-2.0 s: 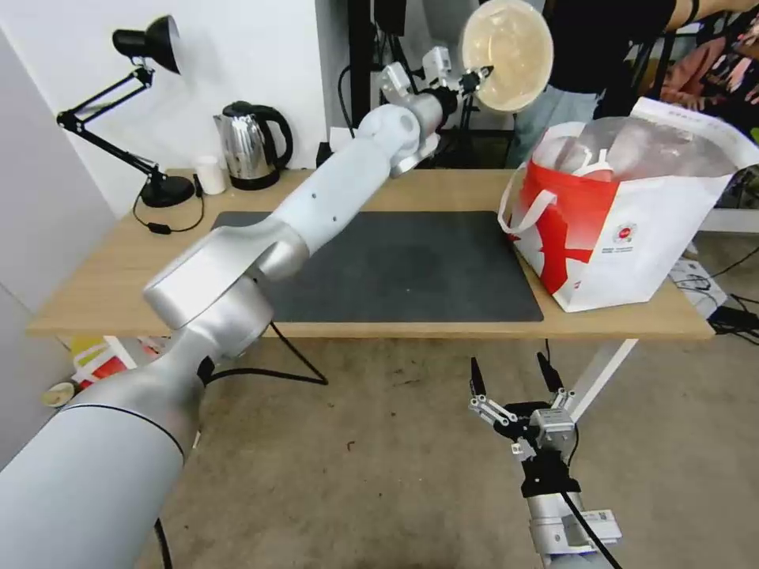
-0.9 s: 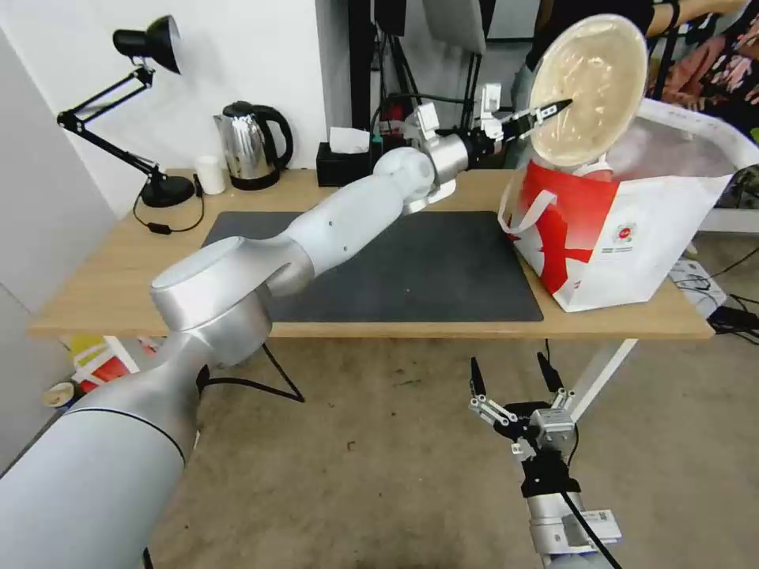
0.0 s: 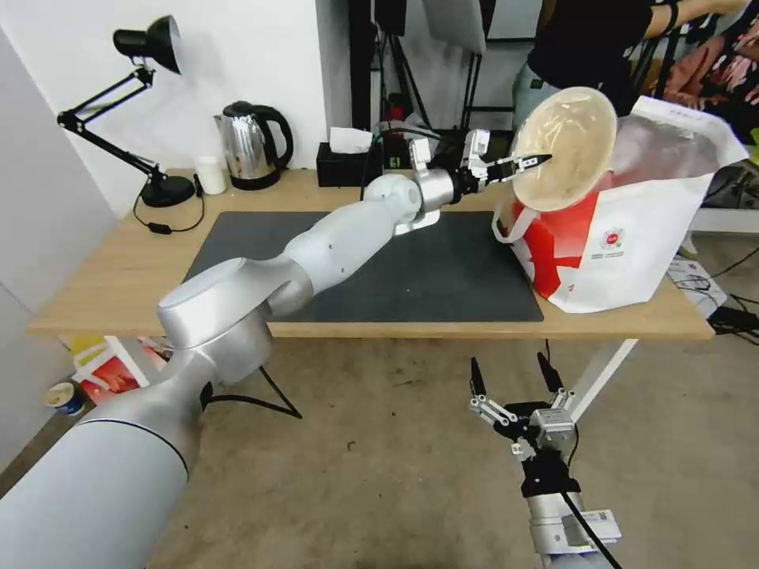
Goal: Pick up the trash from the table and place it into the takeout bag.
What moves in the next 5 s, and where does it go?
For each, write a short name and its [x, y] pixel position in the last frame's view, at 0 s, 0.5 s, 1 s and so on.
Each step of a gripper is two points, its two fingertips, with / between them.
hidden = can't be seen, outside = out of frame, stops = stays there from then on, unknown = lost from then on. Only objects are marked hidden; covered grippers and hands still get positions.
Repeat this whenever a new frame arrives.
beige plastic bowl: [565, 149] [563, 153] [554, 82] [528, 101] [527, 102] [532, 123] [539, 151] [545, 176] [547, 193] [553, 194] [549, 189]
red and white takeout bag: [612, 205] [611, 204] [617, 204] [617, 204] [617, 204] [612, 204] [607, 205] [601, 207] [595, 209] stops
robot's left gripper: [551, 155]/[552, 155] [548, 159]/[548, 159] [535, 96]/[535, 96] [509, 112]/[510, 112] [508, 113]/[509, 112] [512, 129]/[513, 129] [523, 153]/[524, 153] [525, 197]/[526, 197] [530, 196]/[531, 196] [537, 191]/[541, 192] [523, 201]/[531, 205]

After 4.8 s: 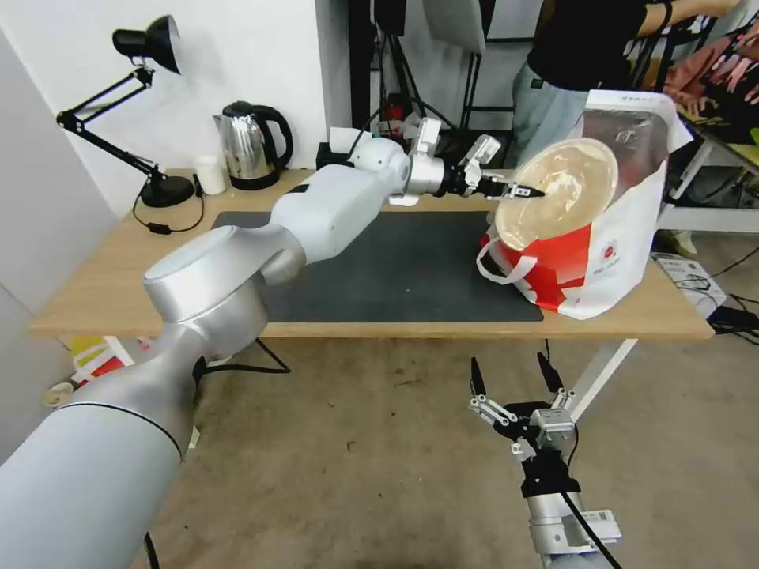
beige plastic bowl: [556, 196] [538, 180] [531, 179] [529, 177] [537, 180] [545, 181] [556, 153] [569, 118] [577, 113] [611, 150] [626, 184]
robot's left gripper: [535, 196]/[538, 197] [513, 204]/[531, 212] [504, 198]/[532, 210] [503, 194]/[532, 208] [513, 197]/[529, 204] [522, 192]/[523, 192] [531, 163]/[531, 163] [547, 131]/[547, 131] [551, 124]/[552, 124] [595, 175]/[595, 175] [603, 208]/[603, 208]

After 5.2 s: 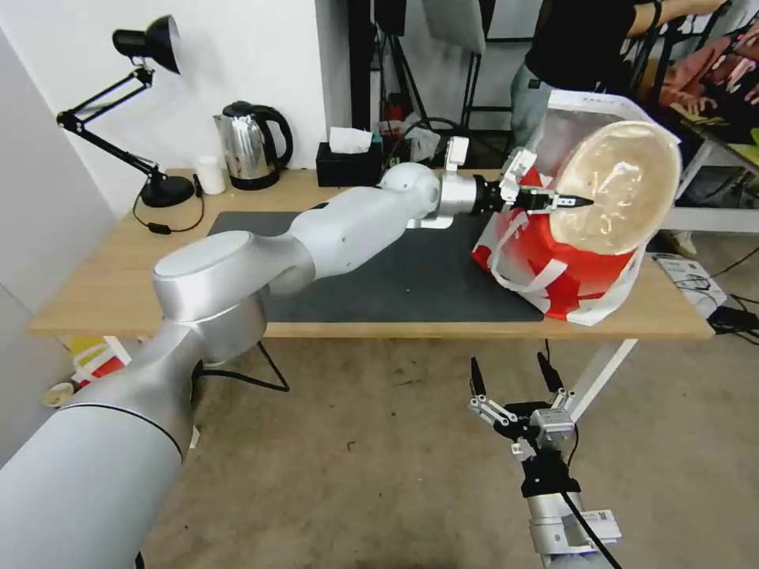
beige plastic bowl: [615, 190] [596, 154] [587, 126] [581, 146] [575, 166] [570, 162] [570, 155] [569, 175] [574, 160] [568, 171] [562, 183]
red and white takeout bag: [575, 212] [586, 211] [588, 210] stops
robot's left gripper: [588, 204]/[588, 204] [570, 165]/[570, 166] [564, 141]/[565, 141] [560, 159]/[560, 159] [545, 185]/[560, 188] [539, 170]/[570, 175] [544, 168]/[578, 175] [540, 187]/[567, 203] [548, 157]/[574, 183] [551, 145]/[578, 172] [547, 177]/[563, 214]

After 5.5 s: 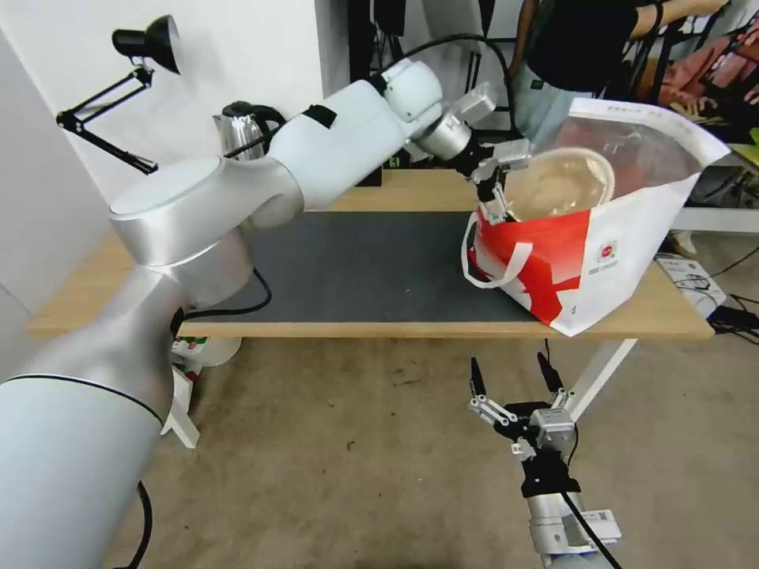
beige plastic bowl: [556, 194] [572, 184] [587, 173] [592, 160] hidden hidden hidden hidden hidden hidden hidden
robot's left gripper: [523, 191]/[521, 233] [538, 143]/[539, 191] [571, 151]/[574, 199] [574, 143]/[590, 187] [554, 132]/[583, 165] [560, 118]/[587, 155] [576, 7]/[623, 37] outside outside/[250, 0] [188, 102]/[257, 130] [95, 171]/[185, 183]

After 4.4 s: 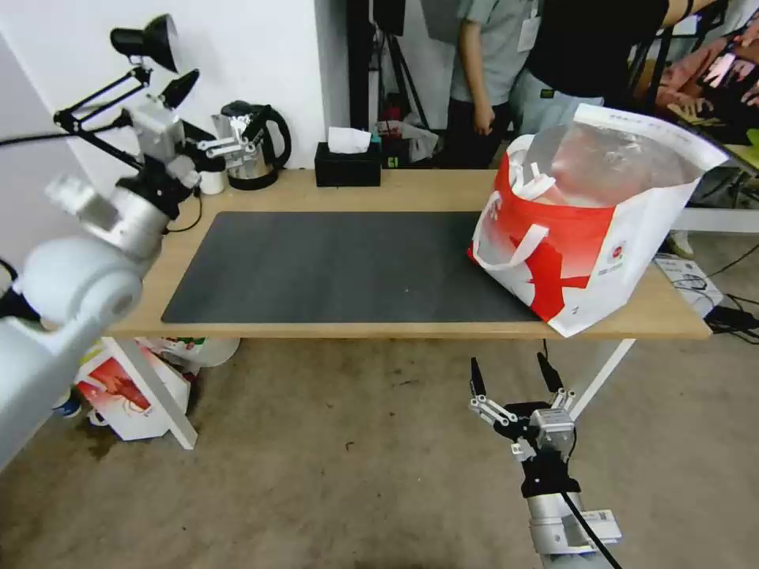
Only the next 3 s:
robot's left gripper: [194, 81]/[264, 113] [119, 164]/[203, 178] [76, 211]/[168, 215] [146, 278]/[222, 278] [165, 336]/[236, 330] [199, 376]/[265, 370] [219, 382]/[282, 379]

